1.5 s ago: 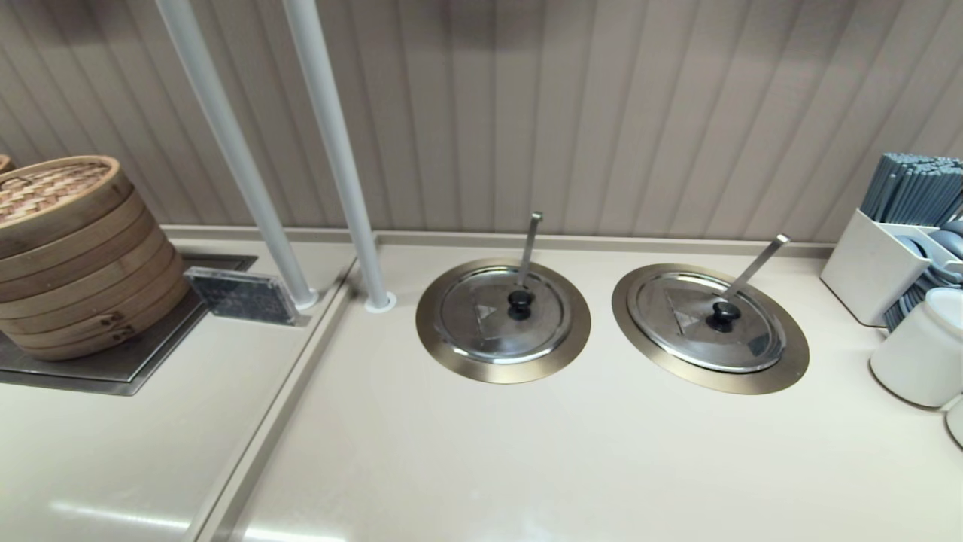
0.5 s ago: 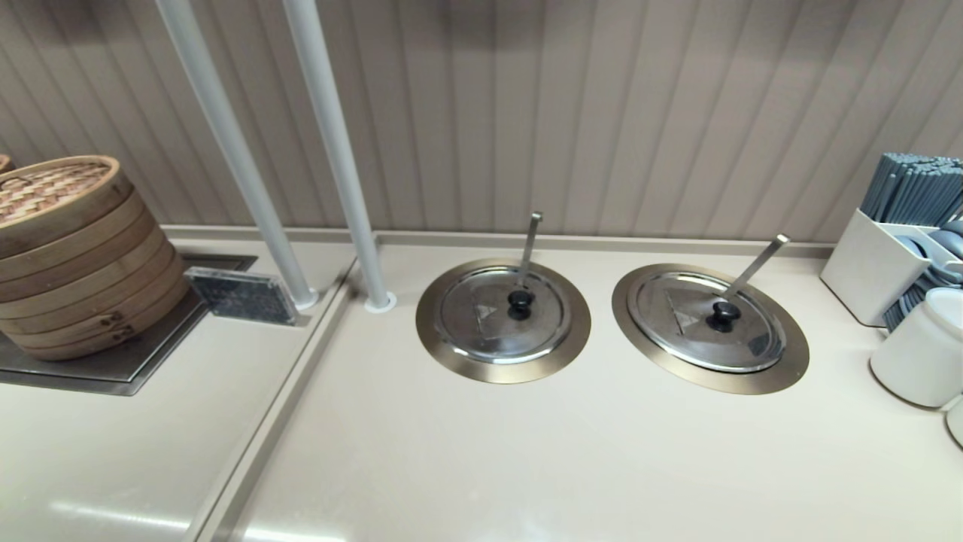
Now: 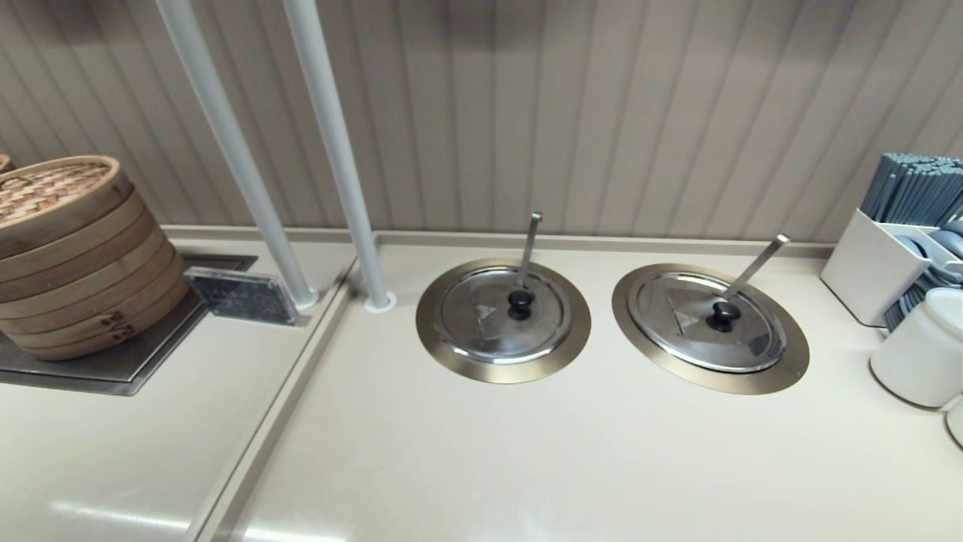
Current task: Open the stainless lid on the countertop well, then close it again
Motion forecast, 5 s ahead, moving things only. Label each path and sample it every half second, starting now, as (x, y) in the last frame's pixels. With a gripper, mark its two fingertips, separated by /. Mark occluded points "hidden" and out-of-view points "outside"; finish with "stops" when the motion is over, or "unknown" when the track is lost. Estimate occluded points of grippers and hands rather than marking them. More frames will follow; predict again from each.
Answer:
robot's right gripper: outside outside (848, 411)/(849, 411) (759, 329)/(777, 332) (732, 308)/(779, 317) (720, 304)/(768, 313) (709, 300)/(755, 307) (699, 299)/(744, 304) (691, 300)/(735, 304) (688, 301)/(732, 305) (690, 293)/(734, 297)

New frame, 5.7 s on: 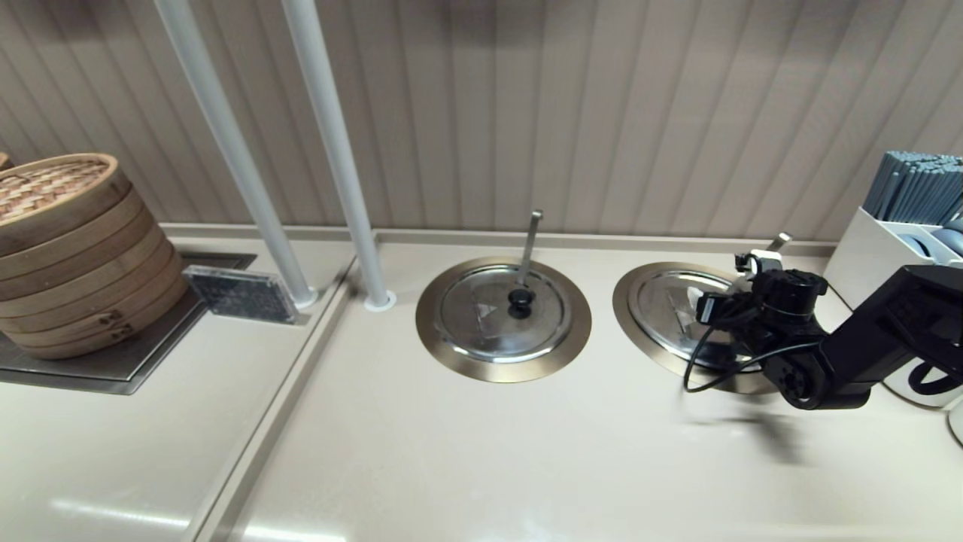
robot's right gripper: (693, 292)/(739, 298) (687, 298)/(732, 304) (686, 295)/(731, 300) (683, 291)/(728, 296) (678, 283)/(724, 288) (663, 272)/(709, 277) (649, 268)/(695, 271) (632, 265)/(679, 268) (623, 262)/(671, 265) (619, 252)/(671, 254) (736, 248)/(791, 257)

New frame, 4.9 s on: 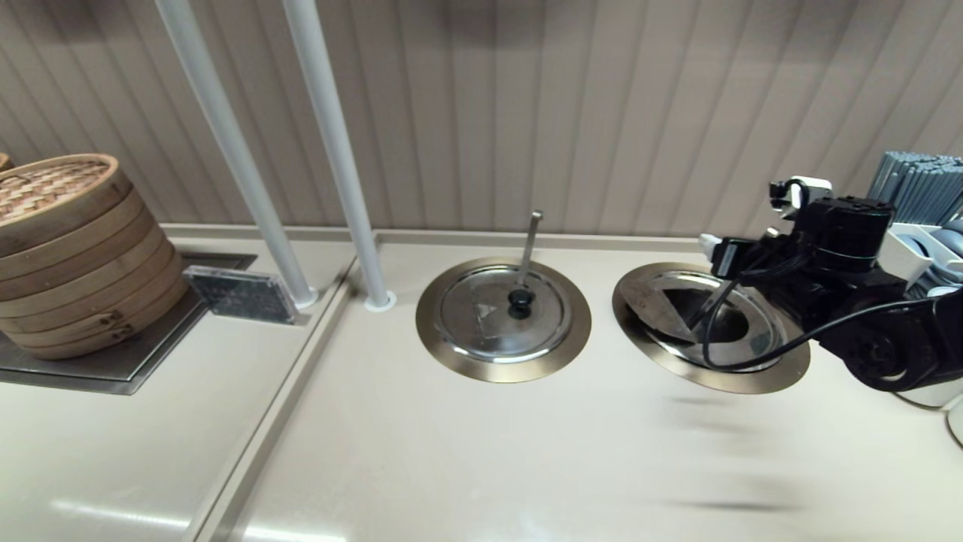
steel ladle: (730, 280) (730, 280) (730, 280) (730, 280) (730, 280) (726, 281) (724, 281) (721, 280) (727, 270) (744, 272) (754, 261)
robot's right gripper: (705, 242)/(761, 249) (746, 275)/(794, 282) (743, 268)/(788, 276) (725, 251)/(766, 260) (698, 261)/(736, 270) (694, 262)/(731, 271) (703, 260)/(724, 265) (715, 260)/(717, 261) (726, 247)/(728, 247) (736, 249)/(738, 249) (752, 227)/(755, 227)

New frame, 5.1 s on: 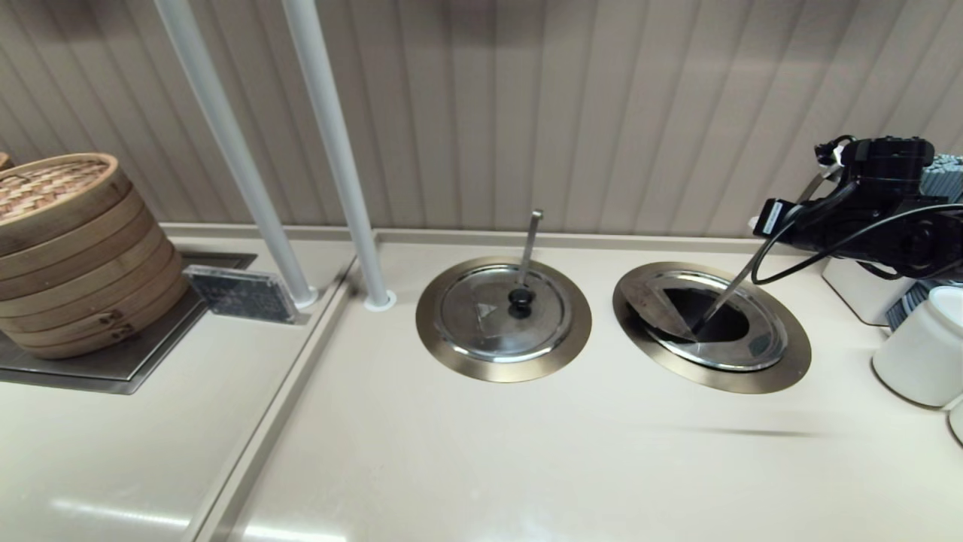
stainless hinged lid with black knob: (701, 319) (701, 319) (701, 319) (701, 319) (701, 319) (705, 319) (715, 320) (733, 318) (713, 321) (703, 319) (703, 319)
steel ladle: (755, 259) (758, 270) (751, 266) (742, 258) (768, 265) (788, 271) (791, 270) (754, 258) (728, 268) (716, 267) (754, 273)
robot's right gripper: (751, 225)/(754, 226) (745, 242)/(748, 243) (786, 245)/(788, 246) (740, 238)/(742, 239) (742, 256)/(745, 257) (766, 233)/(768, 233) (775, 251)/(776, 251) (748, 237)/(750, 237) (716, 243)/(718, 244) (709, 242)/(711, 242) (745, 252)/(746, 252)

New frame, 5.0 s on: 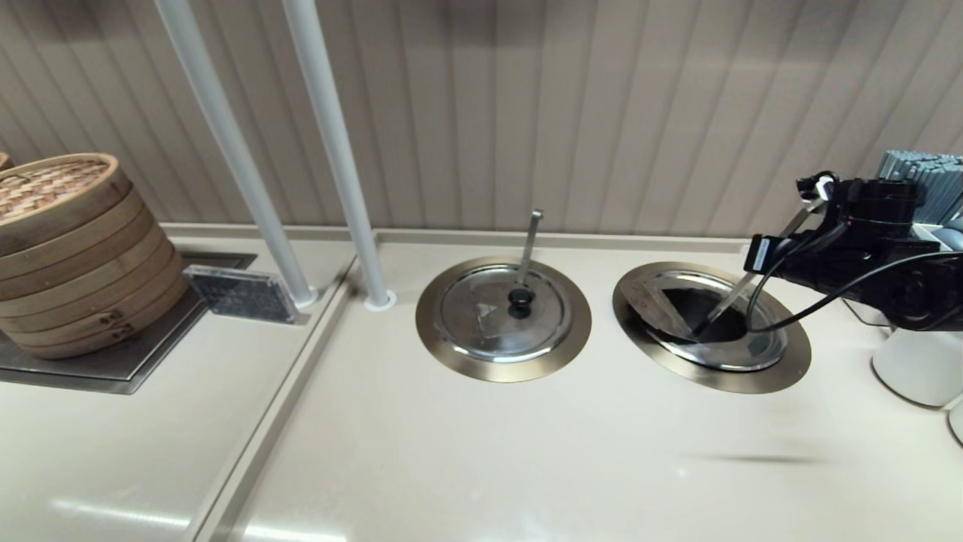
steel ladle: (754, 273) (768, 273) (740, 265) (765, 281) (770, 286) (767, 287) (765, 289) (766, 271) (748, 267) stops
robot's right gripper: (745, 252)/(746, 252) (758, 254)/(760, 254) (725, 244)/(727, 244) (752, 263)/(754, 263) (764, 249)/(766, 249) (725, 249)/(727, 249) (750, 272)/(751, 272) (757, 257)/(759, 257) (739, 255)/(740, 255) (735, 250)/(736, 251) (724, 247)/(741, 251)

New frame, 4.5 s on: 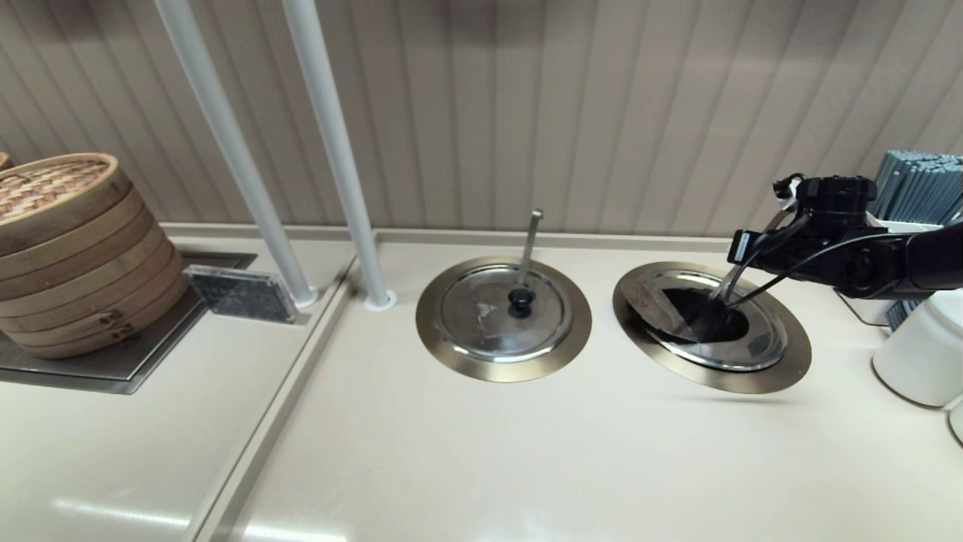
steel ladle: (745, 260) (744, 265) (744, 271) (755, 286) (771, 302) (776, 315) stops
robot's right gripper: (735, 250)/(736, 250) (723, 247)/(742, 251) (712, 256)/(753, 265) (706, 279)/(750, 290) (731, 305)/(781, 318) (750, 327)/(805, 343) (714, 326)/(763, 339) (682, 323)/(735, 320) (672, 342)/(725, 318) (660, 351)/(708, 321) (628, 354)/(672, 323)

